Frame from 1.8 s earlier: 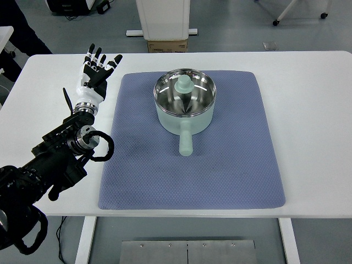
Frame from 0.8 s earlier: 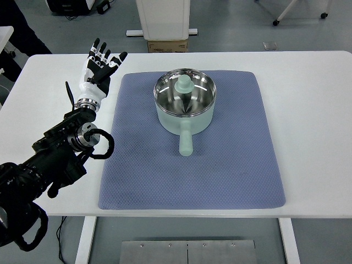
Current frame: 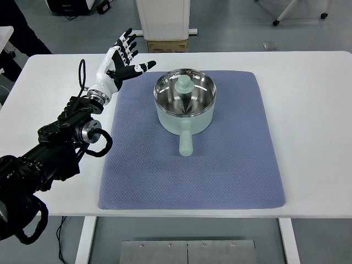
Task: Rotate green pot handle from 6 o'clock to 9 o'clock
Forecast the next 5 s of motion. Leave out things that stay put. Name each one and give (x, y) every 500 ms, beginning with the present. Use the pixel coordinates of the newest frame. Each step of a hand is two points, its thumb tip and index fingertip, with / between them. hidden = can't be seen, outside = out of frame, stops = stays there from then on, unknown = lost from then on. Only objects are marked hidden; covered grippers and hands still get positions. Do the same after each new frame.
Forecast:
left robot hand: (155, 63)/(131, 29) (150, 58)/(134, 10) (147, 51)/(143, 0) (168, 71)/(195, 8) (179, 82)/(221, 25) (177, 117)/(235, 84) (179, 138)/(239, 117) (178, 157)/(239, 147) (170, 168)/(228, 161) (164, 170)/(221, 165) (159, 168)/(214, 165)

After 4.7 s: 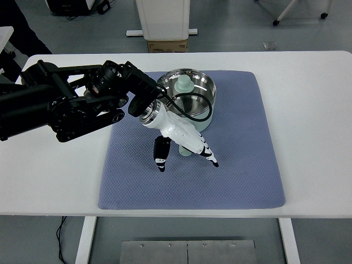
green pot with lid: (185, 104) (185, 105) (183, 105) (180, 105) (178, 104) (175, 103) (172, 102) (170, 100) stops
left robot hand: (162, 171)/(218, 166) (156, 166)/(210, 164) (146, 160)/(198, 162) (139, 156)/(191, 158) (128, 153)/(180, 154) (114, 149)/(166, 150) (100, 146)/(152, 145) (90, 142)/(141, 139) (83, 136)/(133, 129) (88, 127)/(138, 114) (96, 116)/(147, 94)

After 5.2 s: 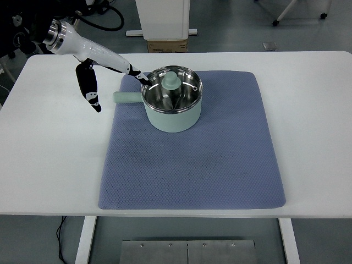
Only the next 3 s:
left robot hand: (100, 111)/(151, 85) (126, 70)/(148, 43) (157, 25)/(145, 0) (144, 12)/(123, 0) (134, 14)/(109, 7) (126, 26)/(100, 19) (120, 36)/(93, 29)

